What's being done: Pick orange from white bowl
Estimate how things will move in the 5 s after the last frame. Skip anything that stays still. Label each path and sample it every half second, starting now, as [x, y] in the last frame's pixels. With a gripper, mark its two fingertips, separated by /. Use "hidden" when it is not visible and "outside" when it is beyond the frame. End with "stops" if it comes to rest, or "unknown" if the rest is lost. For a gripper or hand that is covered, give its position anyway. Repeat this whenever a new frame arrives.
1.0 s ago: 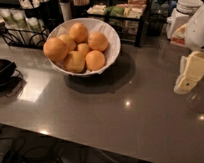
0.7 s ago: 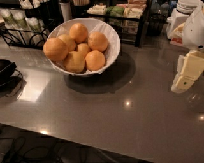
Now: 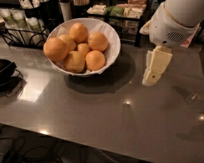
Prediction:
robot gripper: [147, 84]/[141, 31] [132, 80]/[126, 28] [118, 77]/[112, 25] [108, 75]/[103, 24] [106, 75]/[102, 25] [96, 71]/[96, 26] [85, 66]/[90, 27] [77, 63]/[85, 27] [72, 61]/[81, 25] [70, 59]/[75, 29] [67, 59]/[71, 29]

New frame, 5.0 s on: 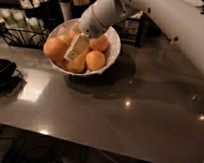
large orange: [56, 49] [56, 49] [56, 49] [56, 49] [56, 49] [55, 49] [54, 48] [54, 48] [54, 48] [56, 46] [66, 40]
robot gripper: [67, 59]/[71, 29] [61, 58]/[64, 28] [58, 59]/[61, 29] [56, 59]/[56, 33] [53, 62]/[54, 38] [51, 60]/[53, 38] [51, 60]/[52, 38] [51, 60]/[52, 38] [51, 60]/[52, 38] [52, 58]/[53, 36] [62, 54]/[63, 30]

